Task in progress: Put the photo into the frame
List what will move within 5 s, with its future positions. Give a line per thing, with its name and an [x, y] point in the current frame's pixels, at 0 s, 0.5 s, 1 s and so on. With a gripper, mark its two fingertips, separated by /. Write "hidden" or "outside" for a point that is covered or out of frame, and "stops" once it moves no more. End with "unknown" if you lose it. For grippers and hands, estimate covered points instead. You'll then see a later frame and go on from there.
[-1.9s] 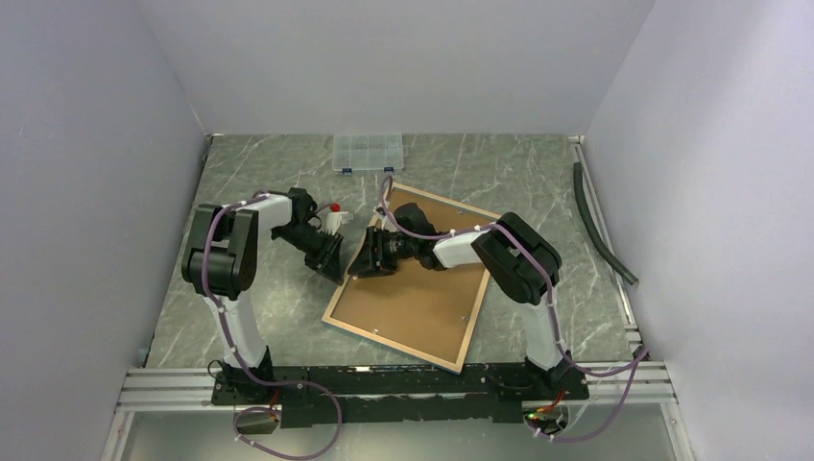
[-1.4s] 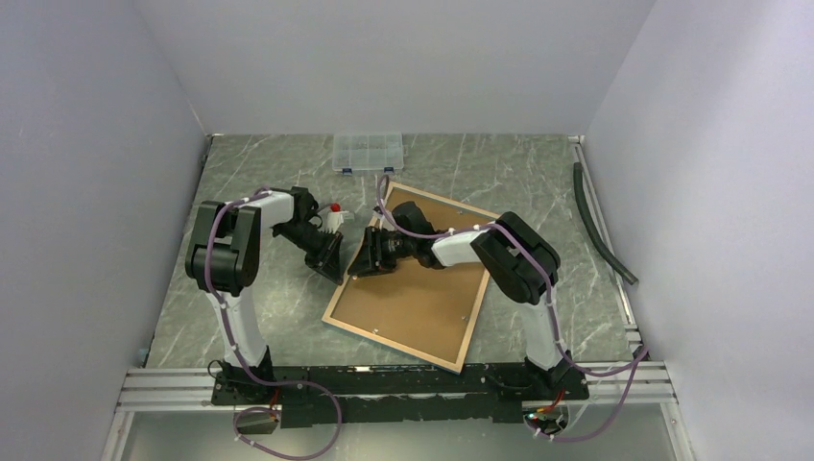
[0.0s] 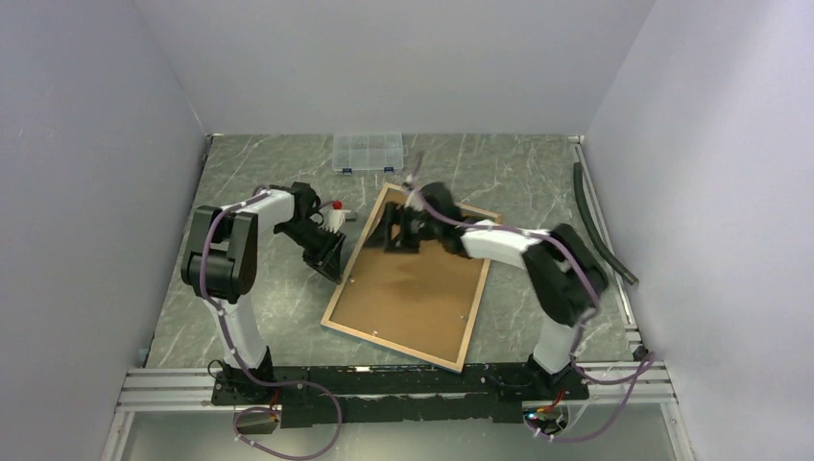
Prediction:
robot's left gripper: [335, 279]/[340, 281] [326, 272]/[331, 276] [336, 292]/[338, 296] [343, 323]/[345, 329] [348, 320]/[351, 332] [302, 226]/[314, 230] [316, 236]/[322, 234] [323, 240]/[327, 238] [325, 238]/[329, 236] stops
robot's right gripper: [365, 245]/[385, 249] [471, 248]/[499, 267] [464, 248]/[490, 267] [444, 231]/[472, 245] [433, 219]/[463, 230] [398, 216]/[428, 220] [356, 228]/[379, 227] [340, 238]/[360, 237] [333, 238]/[351, 238] [330, 237]/[347, 238] [326, 241]/[341, 241]

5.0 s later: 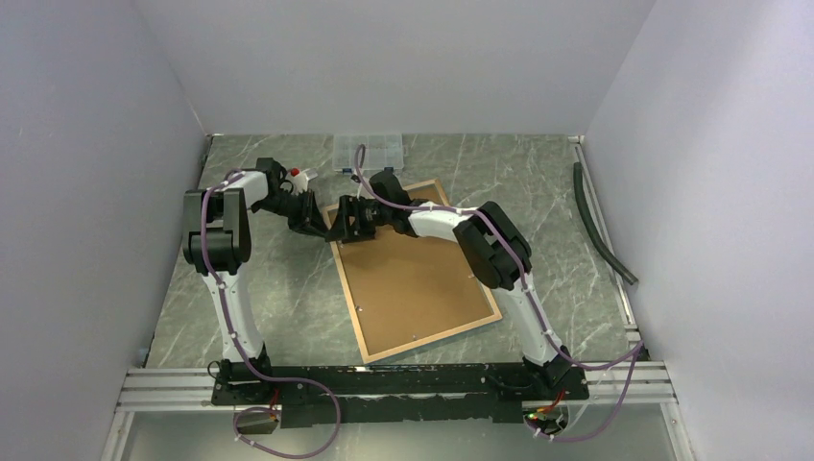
robot's left gripper: [329, 235]/[330, 235] [329, 235]/[330, 235] [329, 235]/[330, 235] [329, 235]/[330, 235] [329, 235]/[330, 235] [329, 235]/[330, 235] [329, 235]/[330, 234] [302, 214]/[313, 213] [329, 200]/[339, 202] [333, 208]/[338, 209] [320, 239]/[323, 240]
robot's right gripper: [326, 241]/[341, 241] [325, 241]/[340, 242] [324, 242]/[338, 242] [326, 245]/[337, 243] [327, 245]/[337, 244] [326, 247]/[336, 245] [323, 248]/[337, 244] [360, 218]/[386, 220] [430, 322]/[459, 332] [439, 316]/[468, 334] [467, 277]/[495, 297]

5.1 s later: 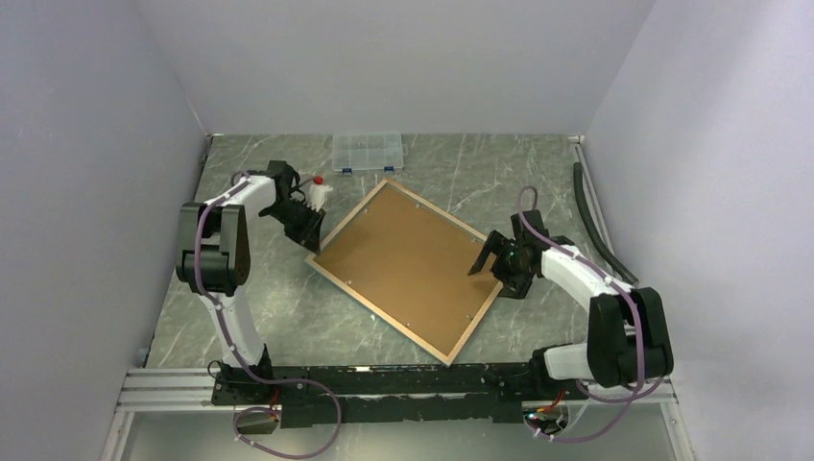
blue wooden picture frame with balloon photo: [412, 264] [414, 270] [408, 269] [407, 269] [416, 273] [429, 278] stops
robot's left gripper: [318, 251]/[320, 252] [322, 296]/[324, 301] [308, 242]/[316, 243] [322, 246]/[325, 246] [342, 257]/[343, 256] stops
robot's right gripper: [470, 272]/[498, 292] [472, 244]/[501, 262] [470, 233]/[499, 251] [457, 215]/[485, 230] [382, 223]/[407, 226] [351, 245]/[372, 245] [341, 251]/[359, 251] [336, 254]/[354, 254] [338, 252]/[356, 252] [341, 250]/[359, 250] [338, 255]/[354, 255]

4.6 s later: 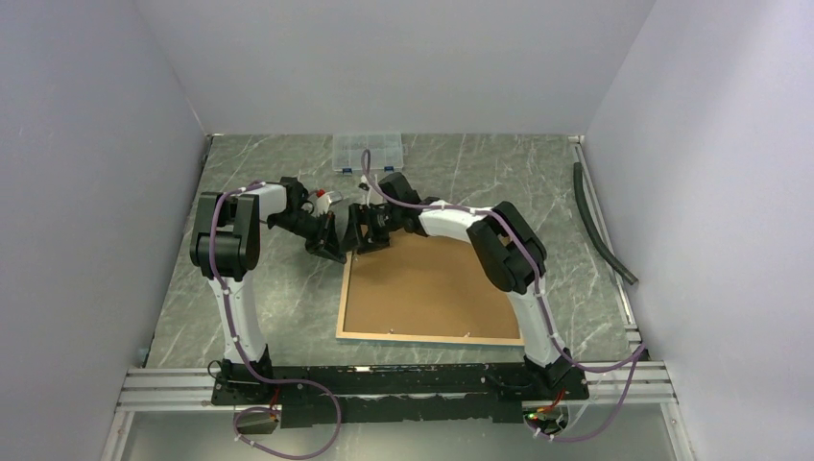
blue wooden picture frame with balloon photo: [431, 279] [431, 279] [431, 279] [431, 279] [431, 279] [431, 279] [431, 280] [412, 272] [395, 264] [387, 257] [382, 256]
robot's left gripper: [346, 261]/[346, 261] [346, 261]/[346, 261] [345, 261]/[345, 261] [326, 247]/[332, 246] [292, 230]/[315, 231] [281, 233]/[306, 232] [275, 240]/[300, 256] [283, 256]/[296, 295] [295, 237]/[294, 271] [299, 244]/[295, 273] [321, 250]/[319, 259]
robot's right gripper: [339, 252]/[357, 253] [338, 255]/[354, 255] [337, 257]/[353, 256] [369, 280]/[391, 261] [401, 342]/[413, 317] [403, 344]/[408, 332] [392, 329]/[392, 326] [361, 288]/[362, 286] [342, 277]/[344, 275] [335, 262]/[336, 261] [329, 261]/[333, 256]

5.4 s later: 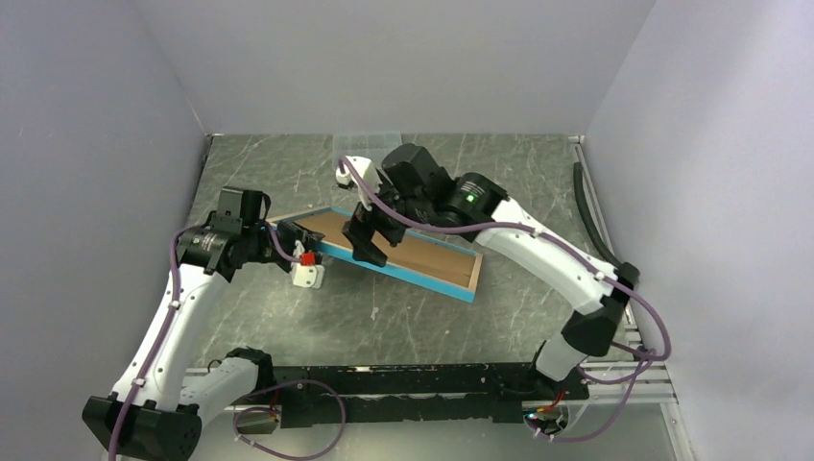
blue wooden picture frame with balloon photo: [384, 250] [380, 246] [374, 238] [357, 236] [360, 278] [371, 273] [393, 268] [401, 253] [408, 238] [406, 244] [406, 246]
robot's left gripper: [323, 237]/[321, 246] [322, 231]/[321, 240] [318, 231]/[317, 240] [303, 210]/[315, 253] [278, 193]/[306, 233] [280, 191]/[309, 226] [282, 204]/[310, 230] [273, 205]/[302, 227] [273, 207]/[302, 229] [275, 211]/[303, 232] [257, 217]/[286, 226]
robot's right gripper: [354, 256]/[371, 219] [372, 277]/[383, 238] [380, 254]/[384, 242] [364, 245]/[368, 234] [352, 253]/[357, 244] [389, 227]/[394, 223] [439, 234]/[444, 234] [463, 254]/[468, 259] [460, 242]/[465, 247] [449, 241]/[467, 257] [480, 232]/[511, 247]

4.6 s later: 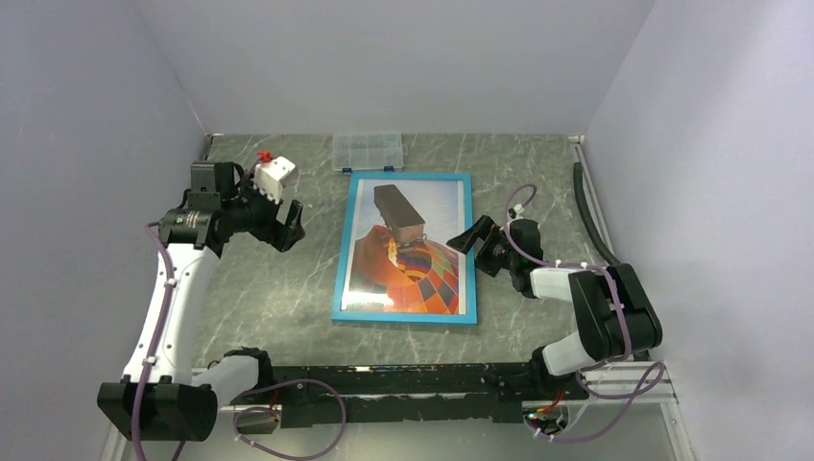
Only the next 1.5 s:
robot's left gripper: [276, 213]/[304, 233] [254, 219]/[284, 226] [261, 234]/[288, 234] [264, 234]/[292, 236]
robot's right gripper: [450, 242]/[469, 258] [492, 222]/[524, 237] [516, 227]/[551, 239] [531, 229]/[565, 240]

